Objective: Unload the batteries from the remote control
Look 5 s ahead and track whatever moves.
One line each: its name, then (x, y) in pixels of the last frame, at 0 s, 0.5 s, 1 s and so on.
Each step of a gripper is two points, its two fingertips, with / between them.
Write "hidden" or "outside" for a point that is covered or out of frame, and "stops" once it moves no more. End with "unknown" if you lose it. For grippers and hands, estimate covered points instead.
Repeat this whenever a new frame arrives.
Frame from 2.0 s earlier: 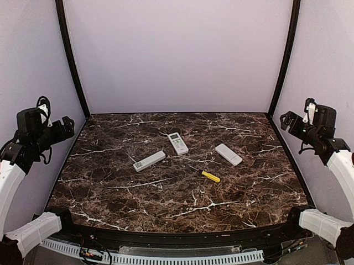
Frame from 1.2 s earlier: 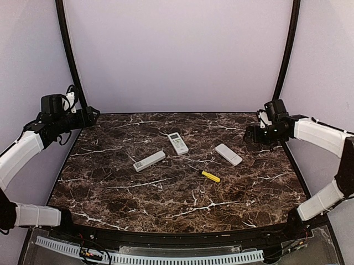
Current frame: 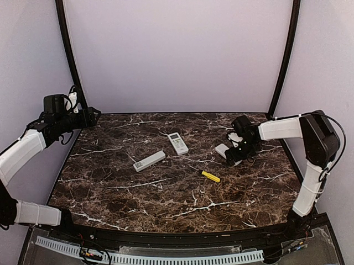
plain white remote control: (228, 154) (229, 154) (228, 153) (206, 154) (183, 156) (177, 160) (176, 162) (176, 164) (177, 166) (177, 167) (175, 163)
small white battery cover: (236, 161) (236, 161) (235, 160) (215, 164) (193, 168) (187, 174) (187, 175) (187, 177) (188, 178) (188, 179) (188, 173)
robot's left gripper: (86, 116)/(101, 113) (86, 116)/(100, 113) (89, 120)/(101, 115) (123, 153)/(133, 144) (158, 167)/(167, 155) (156, 163)/(164, 150) (150, 154)/(157, 141) (162, 159)/(169, 149) (165, 159)/(169, 154) (167, 160)/(170, 157) (164, 157)/(166, 154)
robot's right gripper: (228, 162)/(243, 156) (229, 162)/(240, 157) (228, 160)/(237, 156) (210, 163)/(218, 158) (183, 169)/(192, 160) (181, 174)/(189, 165) (182, 175)/(189, 166) (182, 178)/(190, 168) (183, 179)/(190, 169) (183, 180)/(190, 171) (179, 174)/(193, 158)

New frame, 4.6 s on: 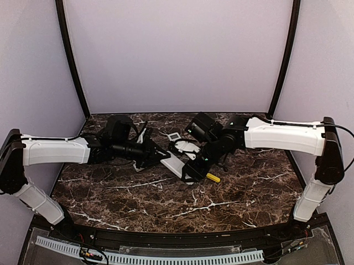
plain white remote control: (177, 167) (175, 162) (164, 140) (162, 135) (163, 134) (163, 134) (163, 135) (159, 139) (151, 147) (146, 157) (146, 159)
small white battery cover: (188, 179) (188, 171) (180, 146) (179, 140) (181, 139) (183, 139) (186, 139) (199, 132) (214, 120) hidden hidden
robot's left gripper: (168, 159)/(170, 157) (162, 155)/(164, 152) (149, 135)/(149, 132) (146, 130)/(146, 128) (148, 130)/(148, 127) (148, 130)/(148, 128) (148, 130)/(148, 128) (148, 131)/(147, 128) (138, 142)/(139, 139) (133, 150)/(135, 147) (133, 152)/(135, 150)
robot's right gripper: (183, 180)/(190, 171) (179, 161)/(196, 148) (184, 142)/(198, 148) (182, 135)/(189, 142) (180, 138)/(185, 143) (182, 140)/(185, 143) (187, 140)/(188, 141) (191, 138)/(191, 139) (215, 121)/(216, 121) (237, 147)/(237, 147) (240, 151)/(240, 151)

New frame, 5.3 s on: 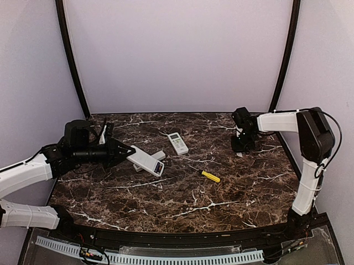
plain white remote control: (145, 161) (145, 165) (157, 182) (164, 187) (166, 190) stops
robot's left gripper: (133, 153)/(135, 151) (133, 156)/(135, 154) (150, 173)/(153, 172) (161, 176)/(163, 176) (159, 177)/(164, 177) (162, 172)/(171, 171) (155, 181)/(167, 177) (154, 186)/(167, 180) (160, 185)/(171, 180) (155, 178)/(167, 172) (150, 176)/(163, 171)
robot's right gripper: (237, 151)/(240, 150) (234, 147)/(241, 147) (230, 141)/(238, 142) (227, 150)/(235, 151) (219, 156)/(228, 156) (215, 160)/(227, 160) (212, 172)/(224, 171) (210, 177)/(223, 175) (212, 180)/(222, 178) (210, 181)/(218, 179) (207, 181)/(214, 178)

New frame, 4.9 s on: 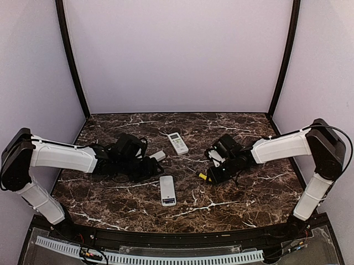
yellow-handled screwdriver: (203, 176) (202, 173) (200, 169) (185, 163) (178, 162) (178, 161) (177, 160) (176, 151) (175, 136) (175, 129) (175, 128)
robot's left gripper: (151, 176)/(163, 171) (148, 174)/(161, 168) (146, 169)/(160, 163) (152, 150)/(164, 145) (156, 140)/(160, 136) (159, 143)/(161, 139) (161, 142)/(161, 141) (160, 139)/(160, 138) (153, 120)/(153, 120) (152, 117)/(152, 116) (152, 117)/(152, 116)
robot's right gripper: (207, 181)/(214, 179) (207, 182)/(213, 180) (204, 177)/(207, 176) (187, 170)/(189, 169) (185, 172)/(185, 172) (183, 171)/(184, 170) (183, 167)/(183, 167) (184, 164)/(186, 162) (191, 133)/(196, 139) (184, 132)/(186, 136) (181, 130)/(182, 132)

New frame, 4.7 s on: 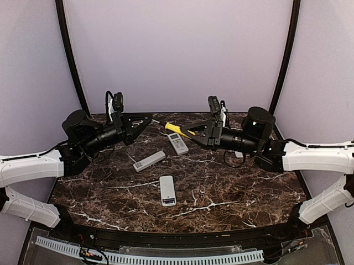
yellow-handled screwdriver: (175, 129) (175, 128) (180, 130) (198, 162) (195, 174) (192, 186) (188, 198) (188, 200) stops
robot's left gripper: (152, 117)/(152, 116) (152, 116)/(152, 116) (151, 131)/(154, 121) (138, 160)/(150, 151) (146, 183)/(157, 179) (155, 192)/(165, 188) (157, 194)/(164, 191) (158, 196)/(165, 193) (159, 197)/(164, 195) stops
robot's right gripper: (182, 130)/(183, 132) (181, 130)/(181, 131) (186, 132)/(186, 133) (203, 164)/(205, 164) (203, 190)/(206, 190) (196, 195)/(199, 195) (192, 198)/(195, 198) (190, 200)/(193, 199) stops

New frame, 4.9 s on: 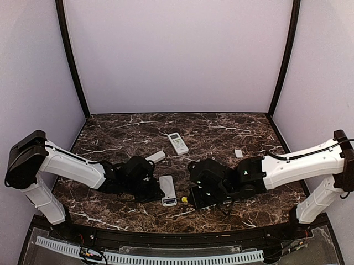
robot's right gripper: (189, 200)/(192, 199) (187, 200)/(191, 199) (187, 201)/(190, 199) (188, 200)/(192, 199) (194, 197)/(197, 197) (191, 193)/(195, 192) (192, 197)/(195, 196) (190, 197)/(193, 195) (189, 196)/(192, 195) (188, 198)/(191, 196) (187, 198)/(190, 197)

